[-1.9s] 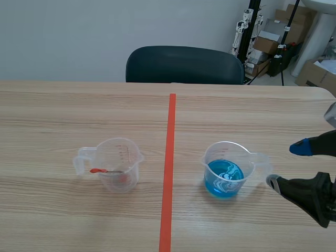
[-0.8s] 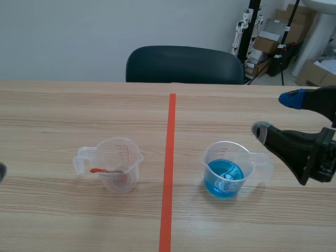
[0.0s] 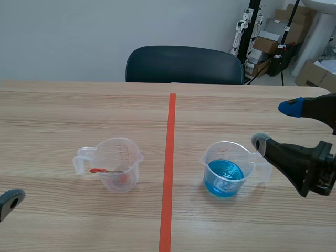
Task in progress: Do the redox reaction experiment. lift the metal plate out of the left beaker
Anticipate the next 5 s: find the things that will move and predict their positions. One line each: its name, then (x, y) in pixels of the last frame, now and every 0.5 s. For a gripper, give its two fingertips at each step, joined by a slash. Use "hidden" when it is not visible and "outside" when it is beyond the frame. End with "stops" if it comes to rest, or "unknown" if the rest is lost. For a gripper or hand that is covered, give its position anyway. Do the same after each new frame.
robot's left gripper: outside/(15, 189) outside/(14, 192) outside outside outside outside outside outside/(44, 251) outside/(44, 241) (5, 218)/(51, 248) (5, 218)/(51, 248)
robot's right gripper: (263, 137)/(289, 108) (259, 144)/(280, 99) (251, 154)/(264, 92) (228, 171)/(240, 113) (190, 175)/(200, 120) (160, 186)/(164, 135) (133, 187)/(133, 135) (116, 192)/(114, 148) (118, 181)/(116, 156) (115, 172)/(115, 166) (114, 169)/(114, 168)

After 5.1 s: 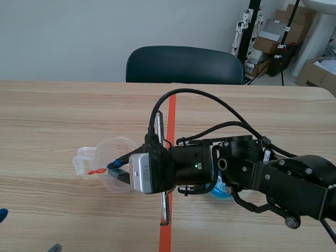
metal plate with red loop: (114, 171) (114, 160) (114, 150) (113, 138) (108, 110) (102, 84) (102, 75) (93, 76) (91, 80) stops
robot's right gripper: (113, 167)/(113, 166) (112, 155)/(113, 154) (117, 146)/(117, 145) (121, 133)/(122, 132) (113, 108)/(114, 108) (102, 45)/(103, 44) (107, 50)/(108, 50) (95, 46)/(95, 46) (91, 51)/(92, 51) stops

